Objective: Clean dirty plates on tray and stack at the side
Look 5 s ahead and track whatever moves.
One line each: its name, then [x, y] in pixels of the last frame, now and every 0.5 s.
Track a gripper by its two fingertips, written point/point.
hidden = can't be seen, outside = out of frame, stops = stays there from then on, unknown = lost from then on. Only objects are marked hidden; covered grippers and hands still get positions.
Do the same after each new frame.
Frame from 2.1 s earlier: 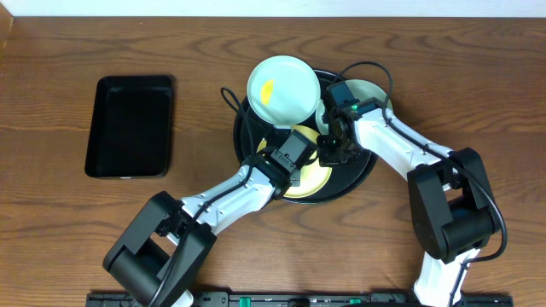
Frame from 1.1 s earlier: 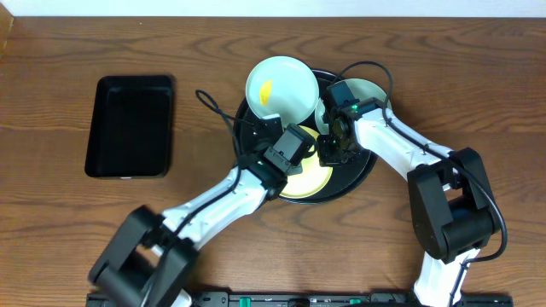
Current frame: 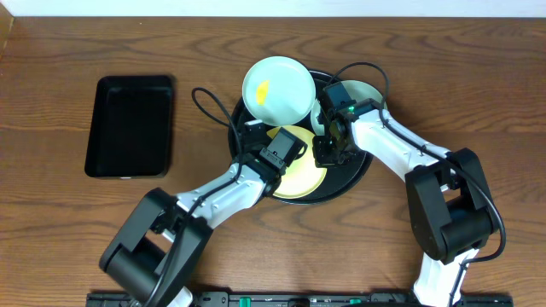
yellow plate: [290, 162] [293, 164] [293, 164] [293, 164] [293, 164] [293, 165] [293, 165] [293, 165] [292, 165] [293, 161] [319, 113]
green and yellow sponge: [277, 153] [268, 139] [289, 157] [281, 164] [274, 152] [267, 140] [283, 155] [283, 160] [267, 151] [194, 153] hidden
robot's left gripper: [262, 153]/[265, 153] [265, 132]/[269, 131] [298, 150]/[301, 149] [280, 160]/[283, 159] [258, 150]/[261, 149] [264, 133]/[267, 132] [295, 149]/[298, 148] [280, 152]/[283, 151] [253, 139]/[256, 138] [172, 136]/[176, 134] [132, 153]/[135, 150]
robot's right gripper: [326, 164]/[326, 164] [329, 163]/[329, 163] [329, 163]/[329, 163] [329, 163]/[329, 163] [326, 164]/[326, 164] [328, 163]/[328, 163] [328, 163]/[328, 163] [328, 163]/[328, 163] [328, 163]/[328, 163] [329, 154]/[329, 154] [358, 105]/[358, 105]

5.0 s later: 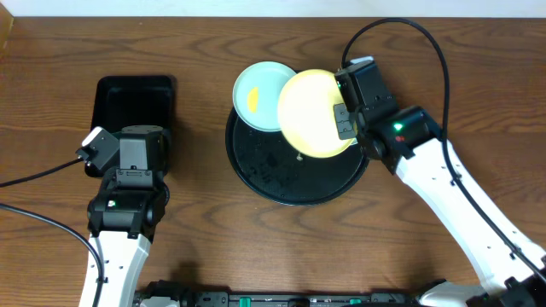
yellow plate: [319, 113] [318, 94] [317, 80] [321, 86] [339, 97] [390, 100] [433, 120] [444, 128] stops
robot's right gripper: [358, 105]/[358, 105] [360, 79]/[360, 79] [340, 61]/[340, 61] [347, 72]/[347, 72] [350, 78]/[350, 78] [429, 89]/[429, 89] [472, 131]/[472, 131] [463, 120]/[492, 144] [414, 66]/[449, 76] [290, 94]/[318, 84] [266, 124]/[288, 116]

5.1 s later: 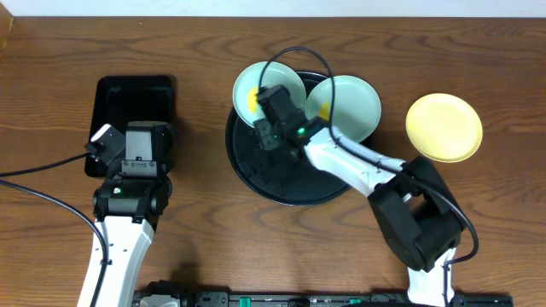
mint green plate: [270, 96] [269, 99] [278, 113] [284, 124] [283, 125] [286, 127] [288, 129] [285, 129] [286, 140] [289, 158] [292, 165]
mint green plate: [343, 111] [342, 110] [327, 99] [314, 92] [313, 91] [313, 91] [313, 91] [312, 91] [307, 90] [301, 90] [296, 90]
green and yellow sponge: hidden hidden hidden hidden hidden hidden hidden hidden hidden [163, 157] [183, 153]
robot's left gripper: [140, 153]/[143, 151] [140, 153]/[143, 151] [140, 153]/[143, 151] [140, 153]/[143, 150] [140, 153]/[143, 150] [140, 153]/[143, 150] [140, 153]/[143, 150] [140, 153]/[143, 150] [140, 153]/[143, 150] [145, 152]/[148, 149] [182, 139]/[185, 137]
robot's right gripper: [261, 127]/[282, 119] [261, 141]/[276, 130] [261, 154]/[266, 148] [260, 151]/[269, 143] [317, 141]/[338, 140] [310, 156]/[325, 159] [308, 144]/[321, 149] [317, 149]/[317, 149] [314, 148]/[314, 148] [326, 165]/[326, 165] [325, 161]/[331, 161]

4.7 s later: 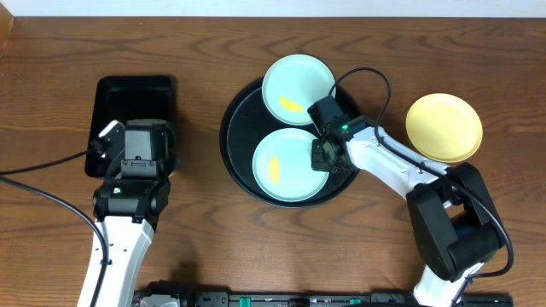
green and yellow sponge: [163, 157] [199, 152] [249, 155] [275, 161] [283, 167] [289, 171] stops
robot's left gripper: [153, 148]/[155, 145] [201, 141]/[204, 140] [260, 146]/[262, 145] [294, 159]/[297, 158] [293, 161]/[296, 161] [297, 169]/[309, 166] [296, 165]/[311, 166] [292, 154]/[308, 155] [286, 153]/[302, 155] [286, 159]/[297, 161] [289, 162]/[301, 165]

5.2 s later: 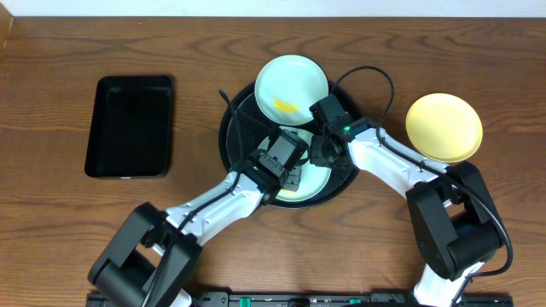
mint green plate: [293, 165] [293, 165] [292, 164] [290, 163] [288, 162] [285, 161] stops
mint green plate: [292, 90] [292, 90] [292, 90] [295, 90] [298, 89] [301, 89] stops
green and yellow sponge: [287, 173] [288, 174] [288, 172] [287, 169] [286, 166] [284, 163] [274, 158] [271, 157] [280, 163] [275, 163] [279, 157]
robot's left gripper: [288, 162]/[300, 165] [294, 164]/[296, 165] [293, 165]/[295, 165] [277, 166]/[278, 165] [268, 146]/[270, 145] [291, 157]/[293, 157] [257, 161]/[259, 161] [262, 142]/[264, 141] [290, 155]/[292, 154] [260, 157]/[262, 157] [280, 145]/[282, 144]

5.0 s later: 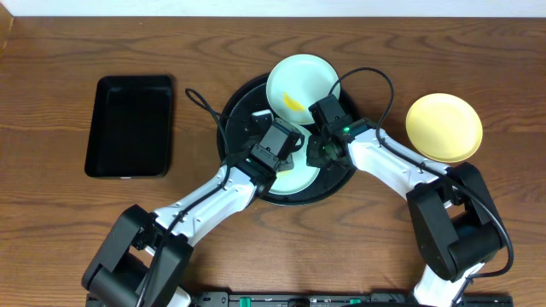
mint green plate: [283, 158] [283, 158] [283, 157] [281, 152] [285, 124] [315, 80] [317, 83] [299, 137] [283, 148] [268, 148] [266, 147]
green and yellow sponge: [279, 157] [292, 167] [276, 158] [263, 151] hidden [153, 158] [156, 158] [166, 157] [194, 158] [227, 159] [251, 152]
robot's left gripper: [280, 145]/[282, 144] [297, 157]/[299, 157] [262, 154]/[264, 153] [238, 123]/[240, 123] [152, 146]/[154, 145] [141, 150]/[143, 149] [144, 151]/[146, 150] [152, 148]/[153, 146] [187, 141]/[189, 139] [232, 150]/[234, 150] [266, 147]/[267, 147]
robot's right gripper: [321, 158]/[321, 158] [321, 158]/[321, 158] [320, 159]/[320, 159] [317, 154]/[317, 154] [327, 112]/[327, 112] [348, 66]/[348, 66] [337, 73]/[337, 73] [335, 122]/[335, 122] [316, 148]/[316, 148] [302, 141]/[302, 141] [299, 141]/[299, 141]

